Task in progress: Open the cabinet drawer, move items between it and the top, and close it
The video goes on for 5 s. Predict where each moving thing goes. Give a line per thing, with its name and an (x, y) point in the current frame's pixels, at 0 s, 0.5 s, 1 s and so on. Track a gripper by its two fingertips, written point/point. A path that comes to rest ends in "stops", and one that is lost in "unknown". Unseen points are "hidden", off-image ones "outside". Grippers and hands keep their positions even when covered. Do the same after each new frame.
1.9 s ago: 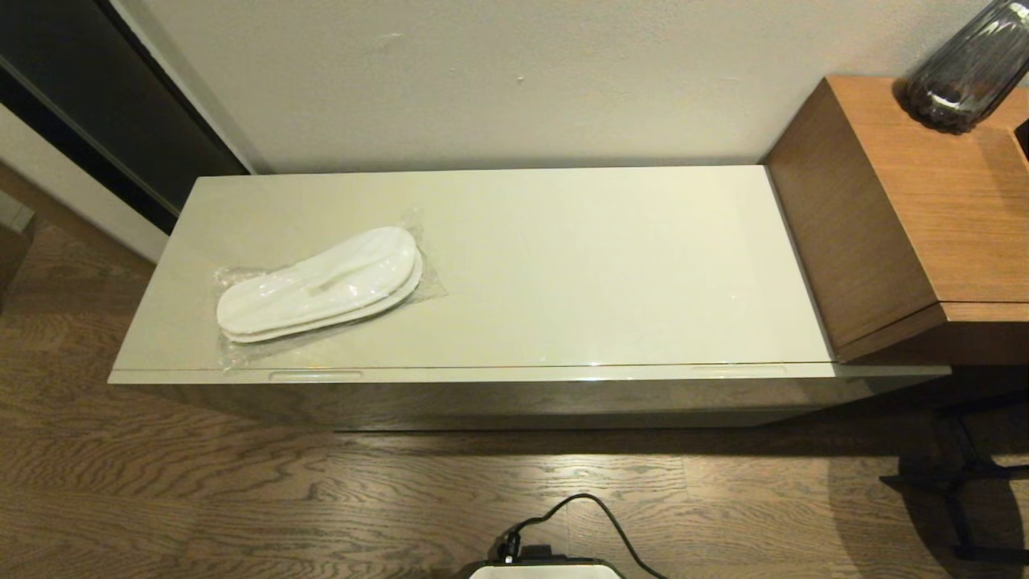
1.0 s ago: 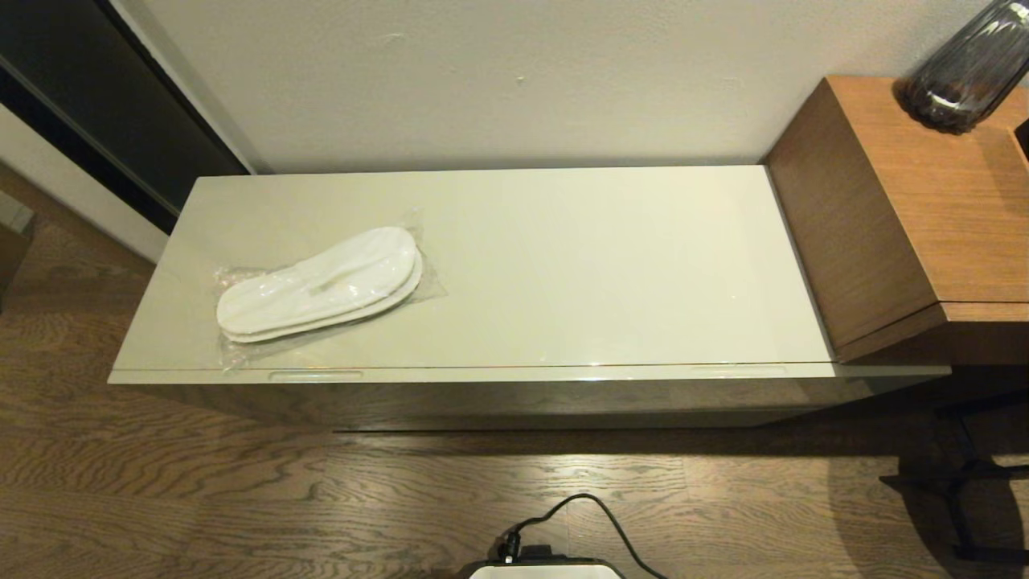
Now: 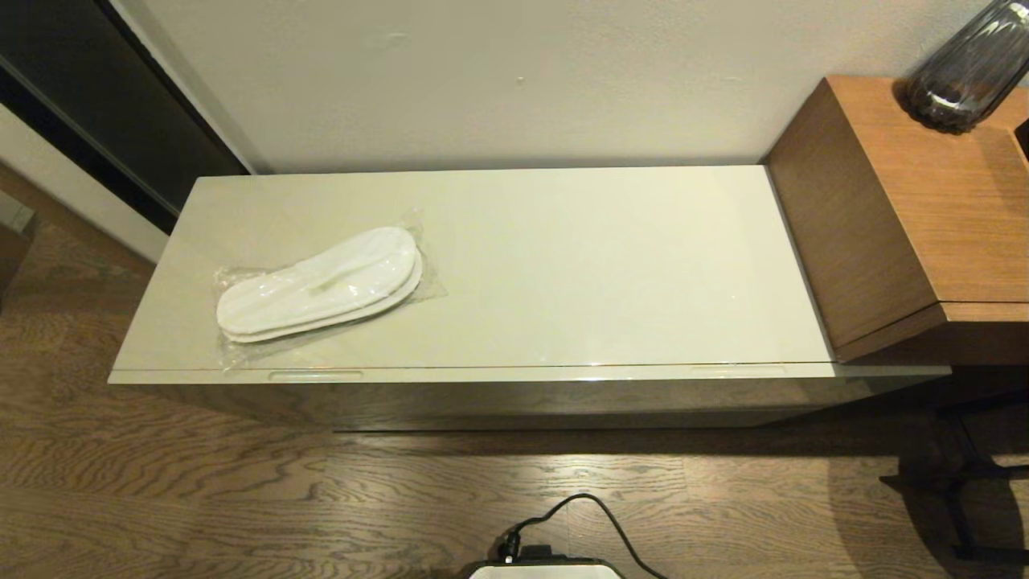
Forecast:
glossy cream cabinet drawer: (524, 386) (524, 386) (524, 386) (524, 386) (525, 392) (526, 417) (528, 441) (529, 456) (530, 462) stops
robot's left gripper: outside outside (238, 431)/(242, 430) (308, 369)/(311, 368) (311, 361)/(314, 361) (307, 444)/(310, 443) (283, 513)/(287, 512) (234, 512)/(238, 510) (257, 506)/(261, 505) (302, 505)/(306, 503) (305, 550)/(308, 548)

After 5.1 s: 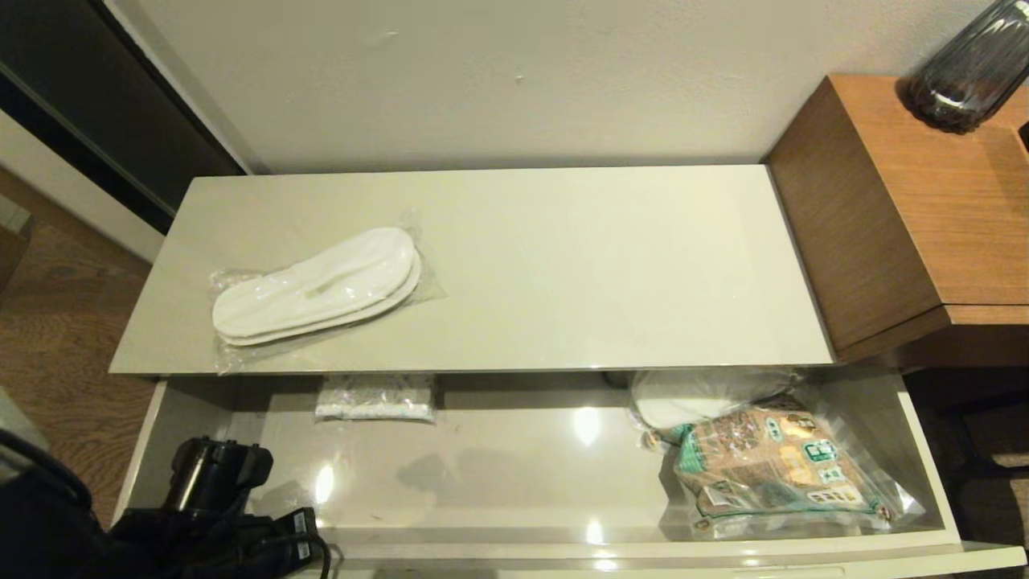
glossy cream cabinet drawer: (531, 466) (532, 487) stops
white tissue pack: (376, 391) (375, 425) stops
orange and green snack bag: (780, 471) (788, 511) stops
wrapped white pad with grey loop: (711, 394) (717, 426) stops
robot's left gripper: (304, 560)/(307, 558) outside (279, 414)/(282, 413) (265, 341)/(269, 341) (308, 339)/(325, 342) (298, 333)/(362, 342) (310, 303)/(386, 314) (307, 288)/(388, 304) (298, 279)/(378, 301) stops

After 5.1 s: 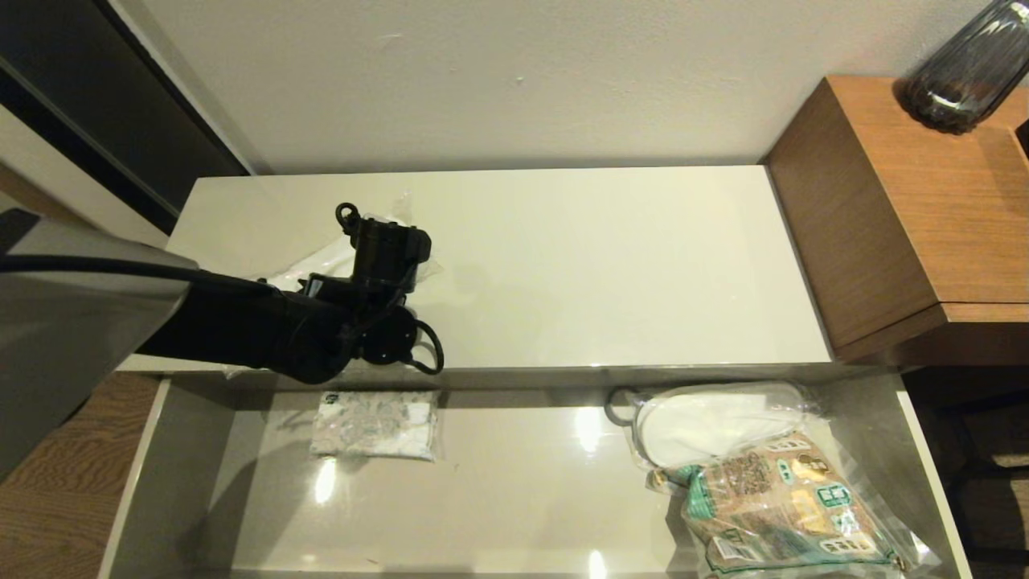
white slippers in plastic wrap: (328, 286) (324, 285) (319, 285) (314, 303) (341, 379) (373, 440) (385, 455) (393, 457) (403, 458) (444, 478) (461, 486)
robot's left gripper: (300, 285)/(373, 301) (328, 298)/(354, 304) (333, 303)/(343, 306) (315, 314)/(326, 316) (329, 413)/(340, 418) (344, 494)/(354, 501) (372, 479)/(381, 483) (370, 464)/(378, 466) (351, 448)/(357, 449) (321, 442)/(374, 456) (261, 464)/(348, 481)

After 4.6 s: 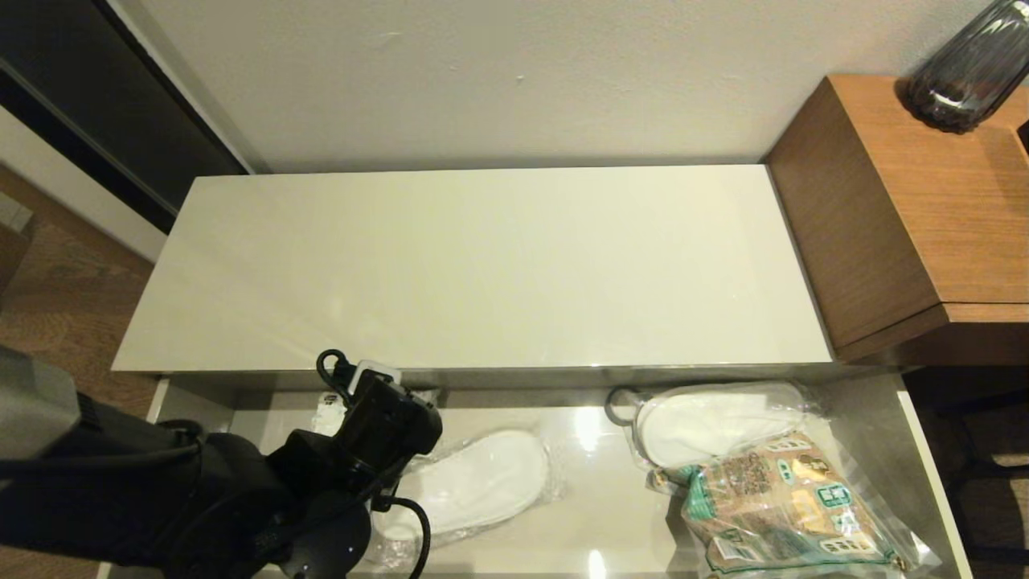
white slippers in plastic wrap: (461, 486) (461, 486) (461, 486) (461, 486) (461, 486) (461, 486) (462, 482) (464, 445) (466, 404) hidden hidden
glossy cream cabinet drawer: (532, 487) (532, 487) (532, 487) (532, 487) (532, 487) (532, 487) (532, 485) (531, 461) (527, 412) (524, 387) (524, 386)
orange and green snack bag: (788, 511) (788, 511) (788, 511) (788, 511) (788, 511) (788, 511) (787, 508) (778, 469) (767, 425) hidden hidden
wrapped white pad with grey loop: (717, 426) (717, 426) (717, 426) (717, 426) (717, 426) (717, 426) (716, 423) (710, 390) (703, 354) hidden hidden
robot's left gripper: (316, 440)/(376, 455) (237, 480)/(333, 493) outside/(251, 576) outside outside outside outside outside (342, 424)/(345, 422) (272, 340)/(275, 339) (28, 360)/(34, 359)

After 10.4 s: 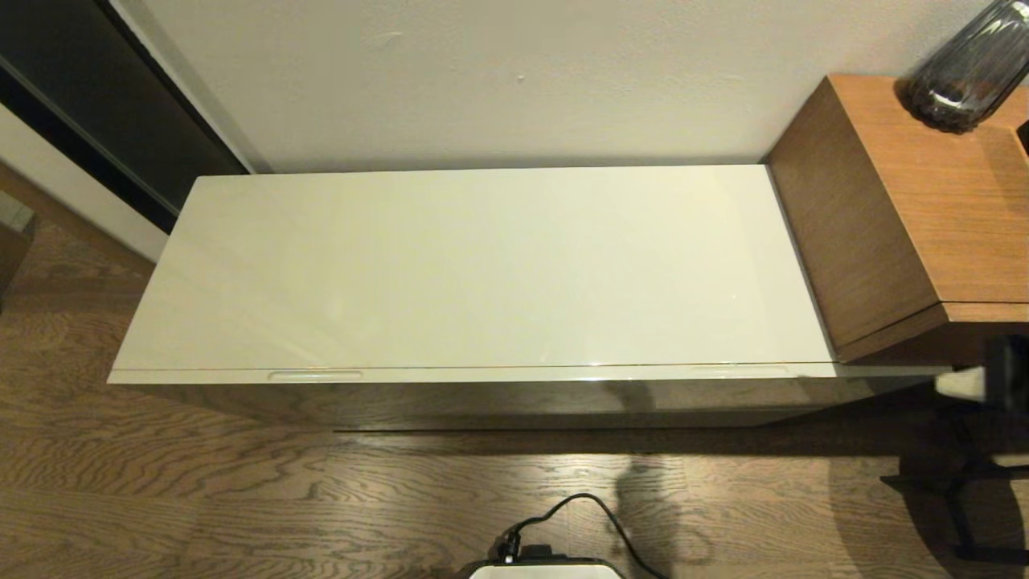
glossy cream cabinet drawer: (524, 386) (524, 386) (524, 386) (524, 386) (524, 386) (524, 387) (526, 402) (529, 445) (532, 482) stops
orange and green snack bag: hidden hidden hidden hidden hidden hidden (743, 362) (765, 438) (784, 505) stops
robot's right gripper: (935, 385)/(938, 386) (761, 349)/(763, 349) (743, 365)/(746, 365) (730, 363)/(732, 364) (724, 366)/(726, 367) (725, 378)/(728, 379) (738, 426)/(740, 427) (796, 480)/(798, 481) (881, 531)/(884, 532) (816, 513)/(819, 513) (820, 478)/(822, 477)

